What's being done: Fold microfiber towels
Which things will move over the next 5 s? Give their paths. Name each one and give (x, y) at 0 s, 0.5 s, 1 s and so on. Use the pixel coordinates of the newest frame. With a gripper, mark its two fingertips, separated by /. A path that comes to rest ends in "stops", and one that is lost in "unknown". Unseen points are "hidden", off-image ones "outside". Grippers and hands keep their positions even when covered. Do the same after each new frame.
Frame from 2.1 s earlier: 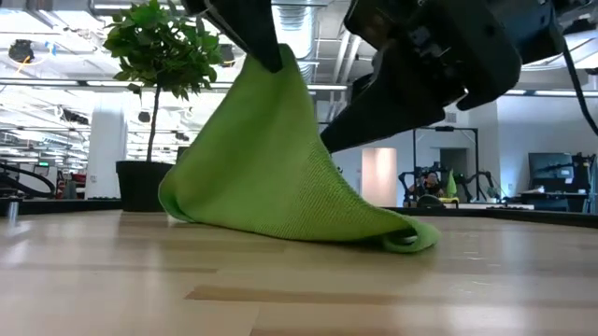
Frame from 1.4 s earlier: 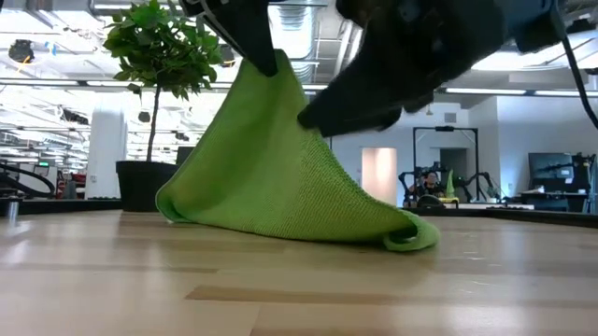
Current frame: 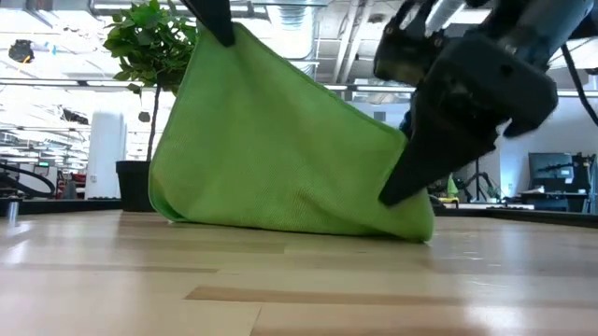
green microfiber towel: (266, 159) (258, 167) (250, 175) (249, 185) (257, 194) (251, 205) (246, 211) (246, 211) (246, 211) (245, 212) (235, 213)
robot's left gripper: (229, 47)/(229, 47) (210, 43)/(210, 43) (147, 98)/(147, 98) (161, 145)/(161, 145) (174, 158)/(176, 161) (174, 156)/(182, 168) (177, 144)/(180, 157) (175, 142)/(171, 156) (164, 184)/(162, 198) (166, 215)/(163, 226) (157, 218)/(157, 219)
robot's right gripper: (383, 202)/(380, 200) (399, 182)/(397, 182) (364, 160)/(364, 159) (343, 165)/(344, 165) (344, 173)/(345, 172) (341, 178)/(346, 175) (338, 154)/(345, 154) (358, 109)/(348, 113) (359, 115)/(347, 118) (350, 121)/(342, 124) (335, 148)/(333, 147)

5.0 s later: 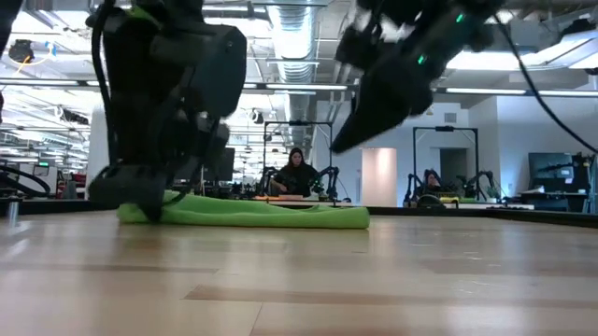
green microfiber towel: (235, 213) (251, 208) (271, 202) (298, 196) (320, 193) (338, 197) (346, 200) stops
robot's left gripper: (157, 218)/(157, 219) (195, 183)/(195, 183) (279, 178)/(279, 178) (319, 168)/(319, 168) (340, 161)/(340, 161) (361, 153)/(361, 153) (372, 168)/(372, 170) (360, 160)/(362, 169) (310, 115)/(310, 116) (297, 103)/(298, 105) (296, 104)/(296, 106)
robot's right gripper: (335, 148)/(333, 147) (323, 223)/(323, 214) (319, 223)/(319, 216) (339, 199)/(336, 195) (369, 137)/(361, 140) (379, 121)/(369, 127) (386, 126)/(376, 132) (388, 133)/(382, 134) (392, 173)/(389, 169) (375, 217)/(371, 203) (367, 212)/(366, 204)

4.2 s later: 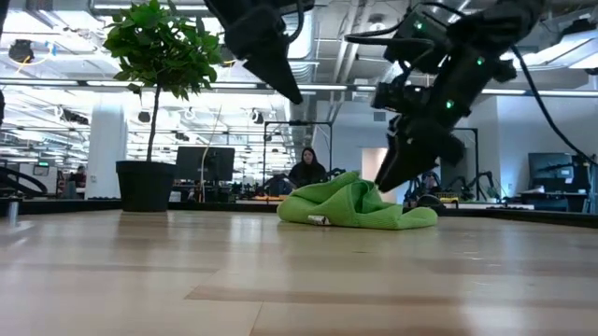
green microfiber towel: (349, 204) (349, 204) (348, 204) (347, 204) (347, 207) (348, 207) (348, 207) (352, 208) (357, 209) stops
robot's left gripper: (303, 102)/(304, 103) (296, 104)/(297, 106) (292, 108)/(293, 110) (311, 143)/(317, 145) (367, 185)/(371, 192) (346, 199)/(353, 205) (327, 191)/(334, 202) (330, 180)/(335, 190) (323, 179)/(328, 189) (316, 159)/(322, 168) (327, 170)/(328, 176)
robot's right gripper: (381, 190)/(378, 183) (371, 220)/(369, 205) (364, 207)/(364, 205) (360, 198)/(360, 197) (364, 197)/(364, 196) (362, 194)/(362, 194) (366, 196)/(366, 196) (389, 165)/(389, 165) (398, 192)/(398, 191) (398, 189)/(399, 187) (394, 186)/(397, 180)

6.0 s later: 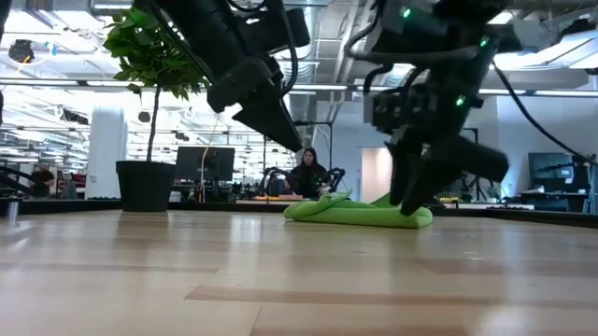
green microfiber towel: (362, 210) (362, 210) (361, 209) (399, 206) (447, 203) hidden hidden hidden hidden hidden hidden
robot's left gripper: (301, 144)/(302, 150) (301, 144)/(302, 149) (301, 144)/(302, 149) (300, 144)/(302, 148) (309, 133)/(313, 134) (307, 129)/(312, 127) (342, 82)/(349, 73) (342, 82)/(349, 73) (342, 81)/(350, 71) (345, 76)/(349, 60) (344, 70)/(345, 49)
robot's right gripper: (405, 212)/(393, 201) (404, 222)/(396, 213) (409, 229)/(404, 224) (440, 207)/(439, 206) (527, 154)/(526, 154) outside outside outside outside outside outside

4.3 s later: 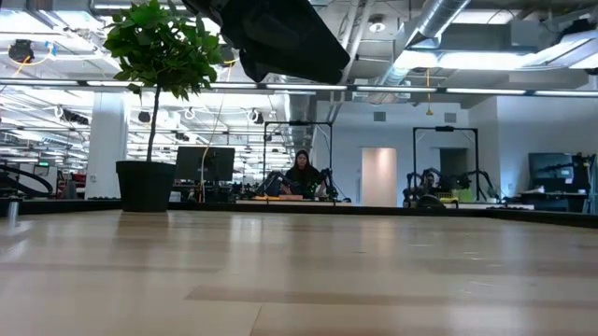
robot's left gripper: (344, 79)/(350, 66) (344, 70)/(345, 50) (338, 14)/outside outside (183, 3)/outside (157, 41)/(145, 28) (141, 52)/(127, 39) (141, 55)/(127, 43) (140, 57)/(126, 45) (142, 58)/(129, 49) (151, 70)/(145, 65)
robot's right gripper: outside outside outside outside outside outside outside outside outside (510, 68)/(508, 69) (489, 82)/(488, 84)

